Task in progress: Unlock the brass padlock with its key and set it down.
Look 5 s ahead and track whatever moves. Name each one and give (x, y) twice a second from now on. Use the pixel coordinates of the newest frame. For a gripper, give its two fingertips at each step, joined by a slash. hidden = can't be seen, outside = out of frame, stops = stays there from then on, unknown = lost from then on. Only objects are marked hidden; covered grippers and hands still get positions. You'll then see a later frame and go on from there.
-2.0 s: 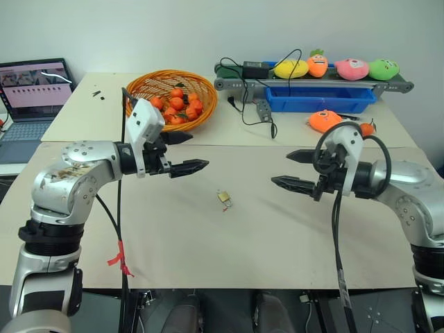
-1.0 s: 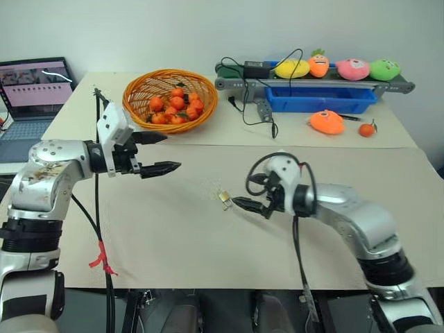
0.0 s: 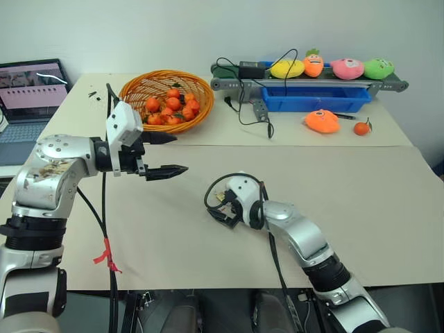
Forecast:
brass padlock: (221, 198) (221, 198) (230, 198) (236, 177) (241, 183) (246, 178) (245, 178) (243, 176) stops
small silver key: (215, 191) (213, 192) (222, 194) (223, 174) (228, 181) (232, 176) (232, 176) (230, 173) stops
left gripper: (178, 139)/(189, 168) (178, 138)/(189, 167) (177, 144)/(189, 171) (194, 172)/(207, 188) (210, 164)/(223, 170) (216, 171)/(224, 175) (223, 173)/(229, 177) (228, 171)/(231, 173) (232, 168)/(233, 170) stops
right gripper: (227, 193)/(207, 210) (225, 196)/(215, 203) (234, 194)/(226, 202) (233, 169)/(228, 182) (237, 175)/(233, 189) (242, 171)/(238, 185) (242, 171)/(237, 185) (239, 168)/(234, 182) stops

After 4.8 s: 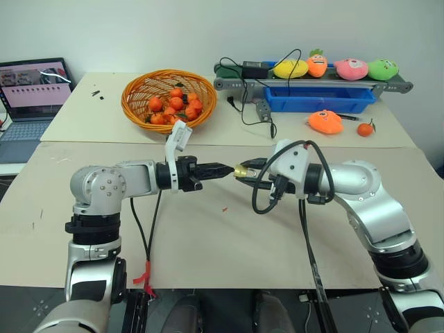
brass padlock: (243, 171) (242, 173) (244, 174) (247, 163) stops
left gripper: (233, 168)/(234, 170) (230, 169)/(232, 172) (230, 172)/(233, 176) (228, 178)/(234, 186) (234, 147)/(242, 152) (234, 140)/(243, 143) (236, 147)/(245, 151) (240, 153)/(247, 157) (241, 157)/(247, 160) stops
right gripper: (240, 164)/(236, 178) (239, 166)/(234, 181) (241, 167)/(236, 181) (243, 157)/(239, 171) (243, 156)/(239, 170) (244, 157)/(239, 171) (244, 157)/(239, 171) (243, 156)/(239, 170) stops

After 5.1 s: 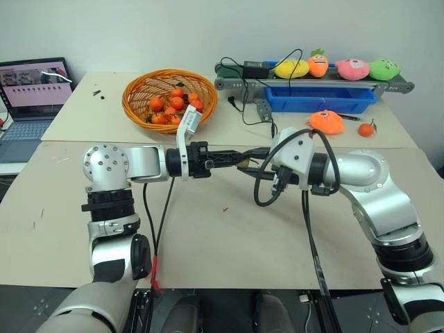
brass padlock: (246, 161) (245, 162) (246, 161) (246, 161) (245, 160) (237, 157) (243, 153) (251, 154) (253, 155) (255, 158) (255, 159)
left gripper: (243, 157)/(247, 157) (242, 157)/(246, 158) (245, 160)/(250, 163) (245, 160)/(250, 163) (243, 159)/(247, 162) (234, 155)/(237, 157) (241, 151)/(244, 153) (249, 153)/(253, 155) stops
right gripper: (242, 153)/(237, 168) (241, 155)/(236, 169) (241, 155)/(237, 169) (241, 155)/(237, 169) (247, 156)/(241, 173) (272, 167)/(262, 190) (265, 172)/(263, 174) (260, 162)/(258, 165) (260, 159)/(259, 162) (260, 156)/(258, 158) (257, 157)/(256, 159)

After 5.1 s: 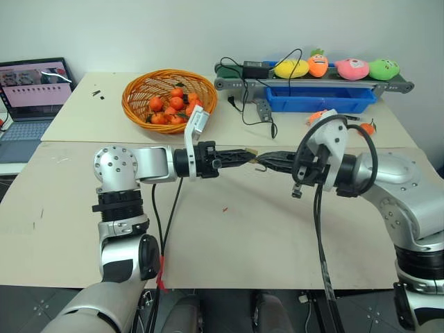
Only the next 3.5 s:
brass padlock: (255, 159) (243, 179) (239, 193) (238, 203) (236, 212) (239, 211) stops
left gripper: (253, 154)/(256, 156) (243, 174)/(246, 177) (240, 188)/(243, 191) (243, 197)/(247, 201) (239, 200)/(244, 205) (196, 187)/(204, 196) (196, 167)/(208, 194) (204, 163)/(216, 191)
right gripper: (257, 157)/(255, 159) (271, 152)/(269, 154) (277, 148)/(276, 150) (279, 146)/(277, 148) (280, 145)/(278, 147) (282, 153)/(280, 155) (292, 174)/(291, 176) (289, 181)/(287, 183)

